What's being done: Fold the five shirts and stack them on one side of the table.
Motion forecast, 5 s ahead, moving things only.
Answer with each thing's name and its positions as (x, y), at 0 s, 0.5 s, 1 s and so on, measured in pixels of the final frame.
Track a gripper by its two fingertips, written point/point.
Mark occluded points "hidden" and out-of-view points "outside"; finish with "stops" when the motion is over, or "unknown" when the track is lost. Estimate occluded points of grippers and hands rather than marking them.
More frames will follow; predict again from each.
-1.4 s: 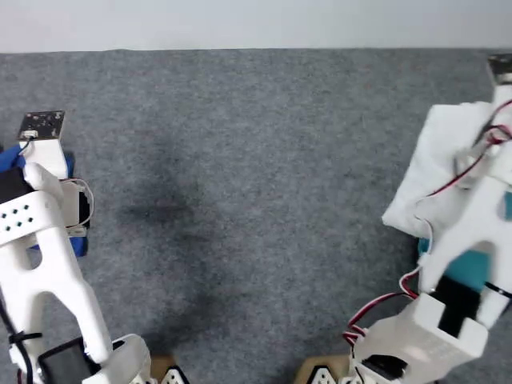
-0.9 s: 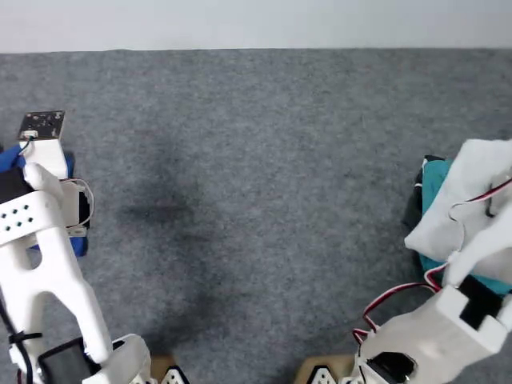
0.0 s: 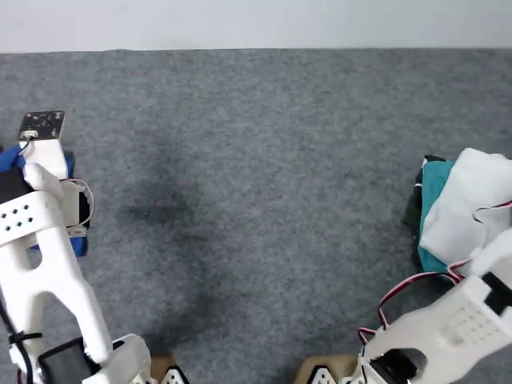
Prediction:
white folded shirt: (486, 221) (485, 221) (485, 221) (485, 222) (487, 221) (486, 222) (485, 222) (485, 223) (485, 223) (473, 227) (473, 227)
left gripper: (80, 226)/(62, 226) (80, 226)/(62, 226) (80, 226)/(62, 226) (80, 226)/(62, 226) (80, 226)/(62, 226) (80, 226)/(62, 226) (80, 225)/(62, 225) (79, 224)/(62, 224) (79, 224)/(62, 224) (79, 224)/(62, 224) (79, 214)/(58, 214)
right gripper: outside outside outside (483, 170)/(496, 178) outside outside outside outside (498, 206)/(510, 216) (421, 242)/(440, 250) (418, 211)/(439, 214)

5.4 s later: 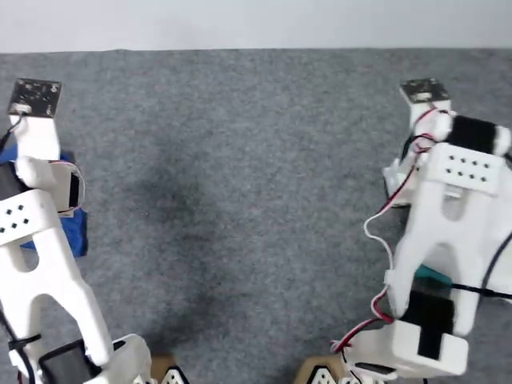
blue printed shirt: (36, 202) (36, 202) (36, 202) (35, 199) (29, 166) (128, 204) (142, 201) stops
left gripper: (74, 206)/(48, 205) (77, 224)/(37, 218) (80, 225)/(46, 218) (80, 224)/(61, 219) (50, 142)/(42, 142) (221, 150)/(213, 146) (238, 141)/(211, 131) (107, 162)/(77, 157) (58, 192)/(26, 186) (45, 215)/(13, 207) (62, 254)/(28, 235)
right gripper: (395, 202)/(416, 202) (373, 213)/(394, 210) (373, 210)/(394, 207) (373, 208)/(394, 205) (373, 208)/(394, 205) (376, 208)/(397, 205) (362, 210)/(384, 205) (258, 230)/(282, 213) (232, 232)/(259, 207) (234, 230)/(254, 210) (239, 221)/(250, 211)

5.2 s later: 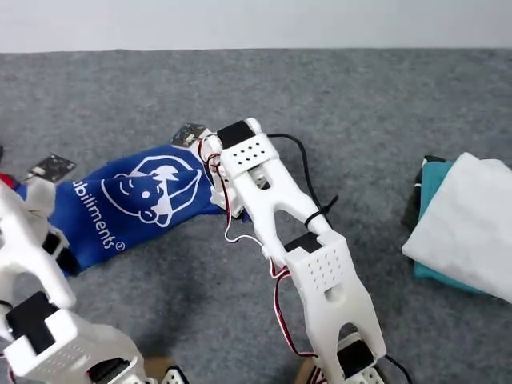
blue printed shirt: (144, 199) (146, 199) (139, 187) (145, 170) (182, 148) (218, 153) (242, 178) (249, 186) (248, 187) (249, 196) (249, 206)
left gripper: (75, 274)/(40, 248) (86, 274)/(78, 269) (61, 220)/(55, 215) (55, 158)/(48, 153) (38, 114)/(29, 110) (35, 118)/(26, 113) (96, 156)/(87, 151) (130, 155)/(122, 150) (140, 142)/(134, 137) (140, 156)/(135, 151) (133, 186)/(129, 179)
right gripper: (240, 216)/(246, 211) (242, 222)/(248, 218) (248, 186)/(254, 181) (275, 140)/(281, 135) (346, 102)/(353, 96) (398, 97)/(406, 90) (385, 101)/(392, 94) (364, 102)/(371, 97) (347, 107)/(353, 102) (346, 129)/(352, 124) (354, 152)/(359, 146)

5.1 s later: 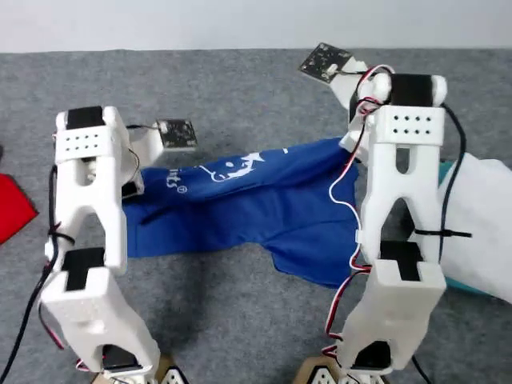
left gripper: (131, 194)/(128, 187) (136, 216)/(134, 210) (158, 216)/(139, 192) (157, 204)/(139, 184) (157, 191)/(139, 176) (154, 173)/(136, 161) (158, 179)/(141, 164) (169, 229)/(154, 206) (169, 238)/(155, 219) (163, 211)/(155, 204) (157, 216)/(151, 210)
right gripper: (357, 152)/(362, 146) (362, 194)/(366, 188) (358, 200)/(368, 187) (344, 190)/(356, 177) (329, 180)/(345, 167) (321, 164)/(339, 151) (321, 148)/(338, 134) (326, 148)/(343, 133) (328, 147)/(346, 132) stops

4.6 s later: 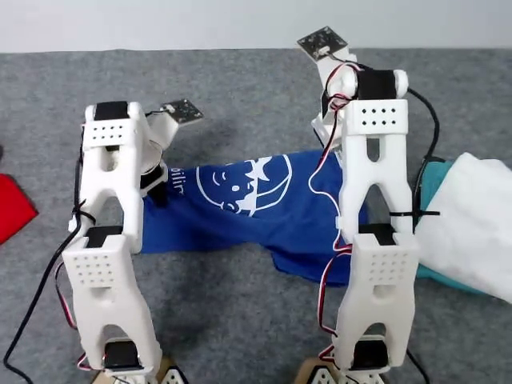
left gripper: (162, 206)/(155, 201) (156, 219)/(149, 213) (151, 232)/(144, 225) (147, 240)/(139, 232) (147, 226)/(140, 220) (147, 212)/(141, 208) (147, 212)/(141, 208) (147, 212)/(141, 208) (141, 181)/(134, 177) (138, 178)/(131, 174) (148, 208)/(142, 204)
right gripper: (330, 144)/(347, 130) (326, 144)/(344, 130) (323, 144)/(341, 131) (320, 153)/(339, 140) (319, 199)/(339, 184) (318, 245)/(339, 229) (316, 253)/(333, 239) (325, 251)/(331, 246) (330, 187)/(337, 182) (330, 194)/(336, 189) (326, 234)/(332, 229)

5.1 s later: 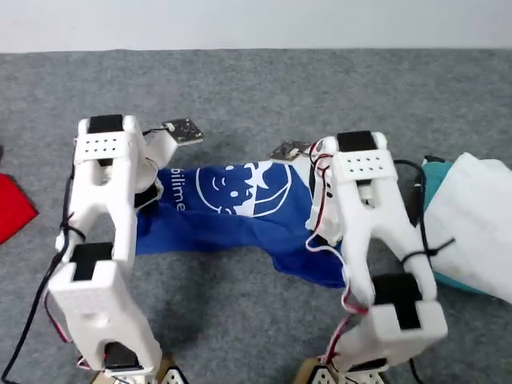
left gripper: (150, 214)/(144, 210) (150, 194)/(143, 190) (146, 178)/(136, 171) (145, 172)/(127, 158) (151, 174)/(131, 163) (148, 157)/(128, 147) (160, 170)/(141, 158) (175, 208)/(157, 191) (165, 221)/(148, 200) (163, 232)/(145, 209) (158, 234)/(140, 211)
right gripper: (325, 242)/(331, 237) (326, 222)/(333, 217) (322, 208)/(334, 197) (317, 199)/(335, 184) (314, 182)/(333, 168) (317, 170)/(334, 158) (318, 173)/(334, 161) (323, 192)/(339, 177) (332, 197)/(347, 180) (330, 197)/(346, 180) (326, 198)/(342, 182)

